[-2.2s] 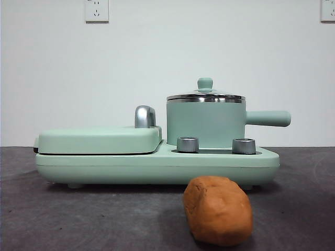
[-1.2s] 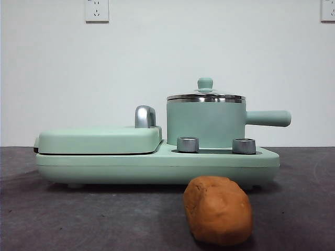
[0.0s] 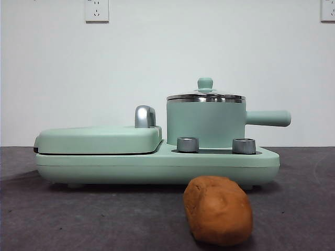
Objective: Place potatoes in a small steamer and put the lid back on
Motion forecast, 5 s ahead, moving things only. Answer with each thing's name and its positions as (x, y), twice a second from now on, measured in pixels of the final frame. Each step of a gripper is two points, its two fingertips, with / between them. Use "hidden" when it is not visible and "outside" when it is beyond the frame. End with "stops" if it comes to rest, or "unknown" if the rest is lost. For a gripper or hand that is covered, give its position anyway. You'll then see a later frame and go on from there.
glass lid with green knob: (206, 92) (206, 92) (206, 92) (206, 92) (206, 92) (206, 92) (200, 72) (176, 36) (143, 32) (123, 36) (113, 39)
left gripper: outside (80, 11)/(99, 0) (150, 22)/(176, 9) (184, 62)/(215, 43) (194, 85)/(222, 77) (198, 89)/(220, 86) (193, 68)/(210, 65) (168, 27)/(186, 24) (136, 22)/(155, 21) (116, 26)/(135, 26) (106, 28)/(125, 29)
right gripper: outside outside outside outside outside outside outside (278, 38)/(310, 80) (205, 97)/(270, 127) (179, 168)/(252, 182) (180, 199)/(241, 199)

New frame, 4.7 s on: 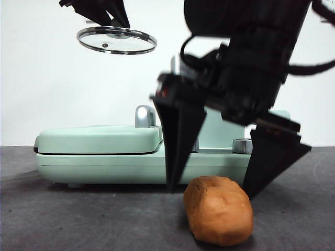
glass lid with green knob: (117, 38) (110, 39) (104, 40) (104, 40) (104, 40) (104, 40) (105, 40) (112, 40) (132, 37) (157, 41) (183, 55)
orange-brown potato: (218, 211) (215, 210) (194, 119) (199, 79) (205, 101) hidden hidden hidden hidden hidden hidden
left gripper: (110, 27)/(129, 28) (103, 28)/(122, 29) (98, 30)/(117, 31) (97, 30)/(116, 31) (97, 30)/(116, 31) (98, 30)/(117, 31) (99, 29)/(118, 31) (105, 29)/(124, 30) (125, 25)/(144, 26) (149, 29)/(169, 29) (175, 46)/(193, 45)
right gripper: (171, 191)/(247, 200) (185, 204)/(236, 198) (173, 115)/(215, 112) (185, 77)/(214, 75) (193, 101)/(216, 98) (188, 105)/(220, 107) (188, 67)/(222, 75) (192, 27)/(229, 40) (199, 1)/(237, 17) outside (286, 1)/(332, 23)

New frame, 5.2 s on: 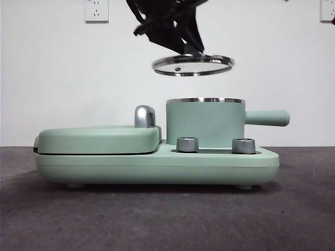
glass lid with green knob: (193, 62) (206, 84) (205, 91) stops
left gripper: (185, 54)/(203, 52) (199, 79)/(216, 76) (198, 87)/(215, 85) (194, 83)/(215, 79) (177, 55)/(216, 42) outside outside (25, 11)/(35, 0) (29, 6)/(39, 0) outside outside
right gripper: (286, 1)/(332, 23) (275, 9)/(327, 38) (273, 6)/(324, 37) (272, 5)/(324, 37) (272, 5)/(323, 37) (267, 0)/(312, 29) (263, 0)/(306, 26) (249, 0)/(289, 13) (240, 0)/(280, 5) stops

